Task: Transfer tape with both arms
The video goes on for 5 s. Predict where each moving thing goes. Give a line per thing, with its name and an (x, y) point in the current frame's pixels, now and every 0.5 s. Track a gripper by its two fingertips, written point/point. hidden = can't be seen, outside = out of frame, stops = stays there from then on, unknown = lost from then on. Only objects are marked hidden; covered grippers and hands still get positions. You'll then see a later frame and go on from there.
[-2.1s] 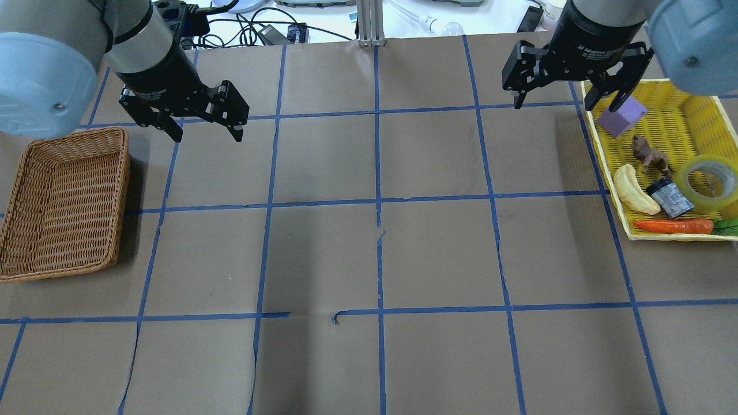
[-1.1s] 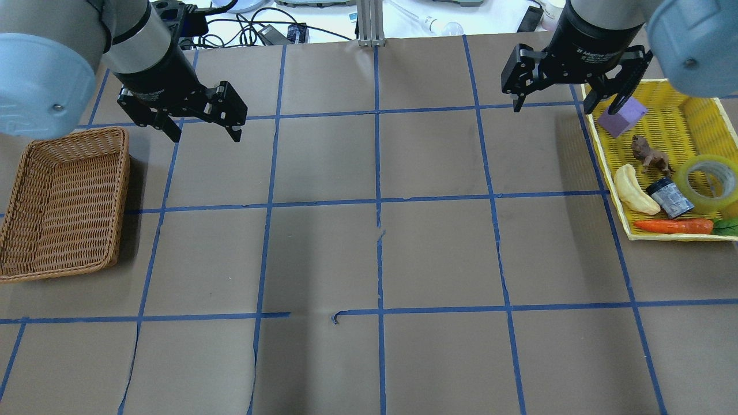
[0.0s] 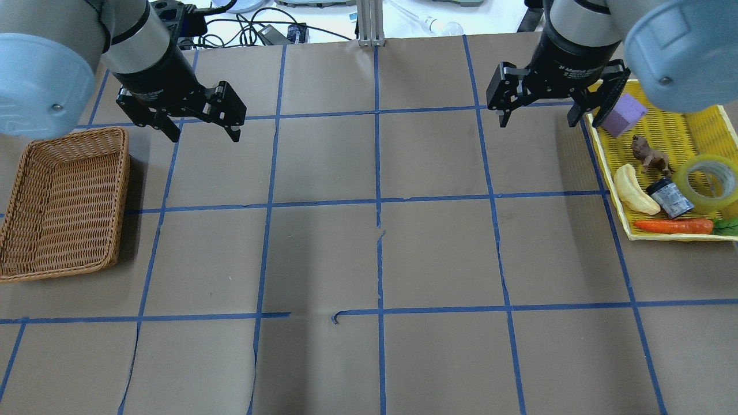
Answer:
yellow tape roll: (707, 182) (707, 182) (707, 182) (707, 182) (707, 182) (707, 182) (707, 181) (706, 166) (688, 130) (561, 110) (440, 117)
robot's right gripper: (504, 122)/(567, 122) (505, 128)/(566, 126) (604, 118)/(657, 105) (709, 129)/outside (727, 164)/outside (711, 178)/outside (714, 171)/(727, 159) (729, 155)/(735, 148) (708, 113)/(715, 105) (567, 96)/(575, 90) (451, 110)/(460, 106)

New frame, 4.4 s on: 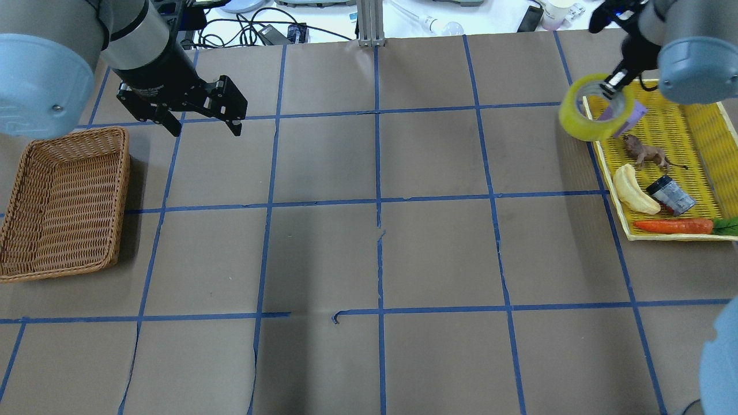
yellow tape roll: (596, 108) (475, 115) (408, 101) (387, 110) (383, 124) stops
robot's left gripper: (182, 132)/(237, 131) (180, 132)/(236, 131) (179, 132)/(235, 131) (179, 132)/(234, 131) (180, 133)/(235, 132) (180, 132)/(236, 131) (184, 132)/(239, 131) (205, 124)/(259, 121) (286, 120)/(330, 113) (339, 119)/(378, 111) (344, 122)/(381, 116)
robot's right gripper: (606, 94)/(615, 87) (479, 107)/(488, 102) (422, 95)/(431, 92) (401, 106)/(410, 104) (398, 121)/(406, 119) (388, 109)/(420, 101) (441, 92)/(485, 81) (520, 103)/(576, 96) (537, 116)/(599, 110) stops

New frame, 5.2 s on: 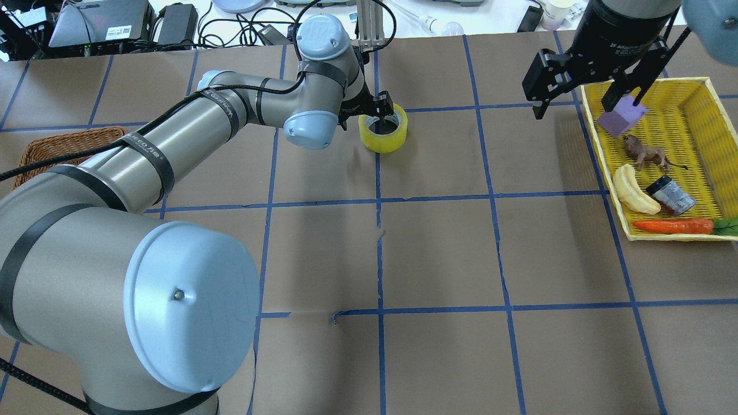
yellow tape roll: (383, 127) (384, 129) (320, 125) (246, 119) (136, 136) (72, 171) (62, 198) (74, 204) stops
robot's left gripper: (346, 126)/(381, 120) (358, 132)/(369, 130) (343, 127)/(352, 126) (242, 113)/(252, 112) (113, 130)/(122, 131) (34, 180)/(42, 182) (36, 192)/(44, 193) (25, 173)/(54, 176) (38, 119)/(82, 124) (138, 103)/(192, 102) (192, 104)/(248, 103)
robot's right gripper: (539, 114)/(603, 108) (538, 112)/(602, 105) (526, 90)/(588, 86) (526, 90)/(587, 86) (526, 92)/(587, 88) stops

